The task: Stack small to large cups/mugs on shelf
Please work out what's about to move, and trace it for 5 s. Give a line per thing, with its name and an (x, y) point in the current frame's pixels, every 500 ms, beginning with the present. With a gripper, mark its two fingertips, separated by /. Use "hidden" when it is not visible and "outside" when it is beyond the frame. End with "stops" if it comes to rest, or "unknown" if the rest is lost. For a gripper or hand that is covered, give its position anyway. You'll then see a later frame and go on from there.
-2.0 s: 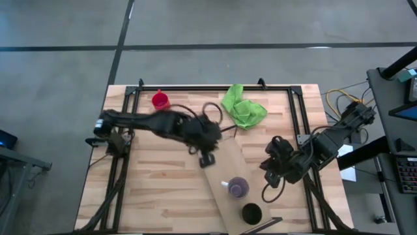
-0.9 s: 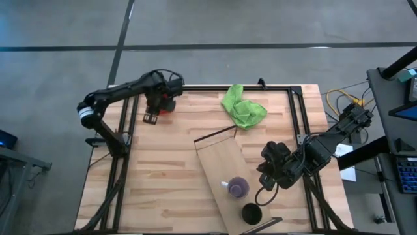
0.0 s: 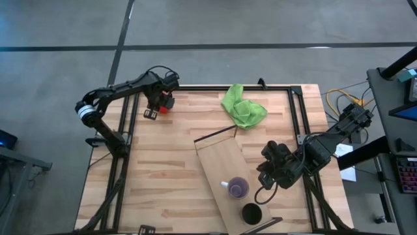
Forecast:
red mug: (160, 101) (160, 101) (164, 98) (164, 98) (164, 97) (165, 96) (167, 98) (170, 100) (175, 104) (191, 117) (205, 138)
robot's left gripper: (157, 104)/(156, 106) (158, 105)/(157, 107) (156, 105)/(156, 107) (160, 98)/(159, 100) (162, 95)/(161, 97) (164, 96)/(164, 98) (165, 97)/(165, 97) (165, 97)/(165, 97) (170, 109)/(170, 109) (182, 122)/(182, 122) (195, 146)/(195, 146)

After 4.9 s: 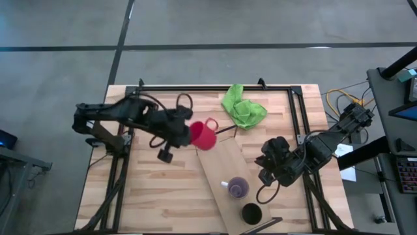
red mug: (203, 135) (214, 149) (216, 155) (218, 158) (219, 159) (220, 160) (221, 160) stops
robot's left gripper: (191, 141)/(191, 141) (204, 154)/(204, 154) (209, 160)/(209, 160) (213, 163)/(213, 163) (213, 164)/(213, 164) (213, 165)/(213, 165) (213, 165)/(213, 165) (216, 165)/(216, 165) (218, 166)/(218, 166) (223, 165)/(222, 167) (221, 158)/(221, 160)
robot's right gripper: (255, 161)/(256, 159) (255, 161)/(256, 160) (255, 162)/(256, 160) (255, 162)/(256, 160) (255, 162)/(256, 160) (255, 162)/(256, 160) (253, 163)/(254, 161) (240, 165)/(242, 164) (238, 159)/(239, 158) (237, 157)/(239, 155) (241, 158)/(242, 156)

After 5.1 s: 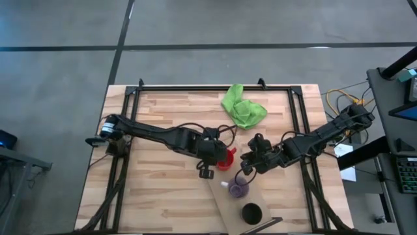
robot's left gripper: (221, 156)/(220, 158) (211, 153)/(211, 153) (212, 152)/(212, 152) (212, 155)/(212, 155) (215, 156)/(215, 156) (218, 157)/(218, 157) (214, 156)/(214, 156) (215, 152)/(215, 152) (215, 151)/(215, 151) (218, 154)/(218, 154) (220, 157)/(220, 157)
robot's right gripper: (241, 157)/(242, 156) (240, 154)/(240, 154) (240, 152)/(240, 152) (239, 153)/(239, 153) (236, 148)/(236, 148) (234, 146)/(234, 146) (234, 146)/(234, 146) (233, 146)/(233, 146) (240, 149)/(240, 149) (235, 151)/(235, 151) (233, 149)/(233, 149)

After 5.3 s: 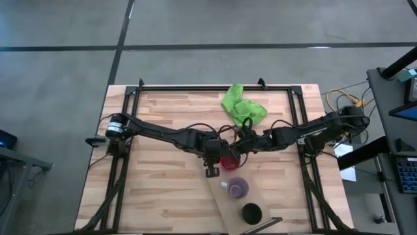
robot's right gripper: (229, 146)/(229, 146) (224, 150)/(224, 150) (226, 150)/(226, 150) (234, 157)/(234, 157) (231, 162)/(231, 162) (232, 165)/(232, 165) (233, 163)/(233, 163) (233, 161)/(233, 161) (233, 159)/(233, 159) (231, 156)/(231, 156) (230, 158)/(230, 158)

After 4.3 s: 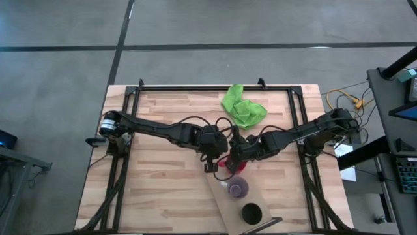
robot's left gripper: (222, 153)/(222, 153) (222, 152)/(222, 152) (220, 154)/(220, 154) (219, 153)/(219, 153) (218, 152)/(218, 152) (215, 147)/(215, 147) (194, 139)/(194, 139) (164, 135)/(164, 135) (167, 136)/(167, 136) (159, 128)/(159, 128) (152, 128)/(152, 128)
robot's right gripper: (231, 156)/(231, 156) (230, 156)/(230, 156) (228, 159)/(228, 159) (226, 157)/(226, 157) (223, 155)/(223, 155) (220, 152)/(220, 152) (233, 154)/(233, 154) (249, 170)/(249, 170) (247, 165)/(247, 165) (257, 138)/(257, 138) (267, 134)/(267, 134)

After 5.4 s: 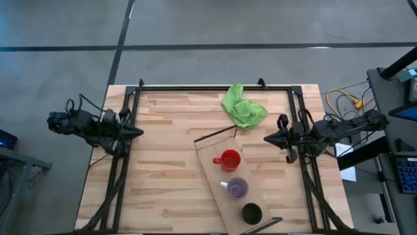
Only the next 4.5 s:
robot's left gripper: (148, 135)/(148, 135) (148, 141)/(148, 141) (155, 145)/(155, 145) (159, 147)/(159, 147) stops

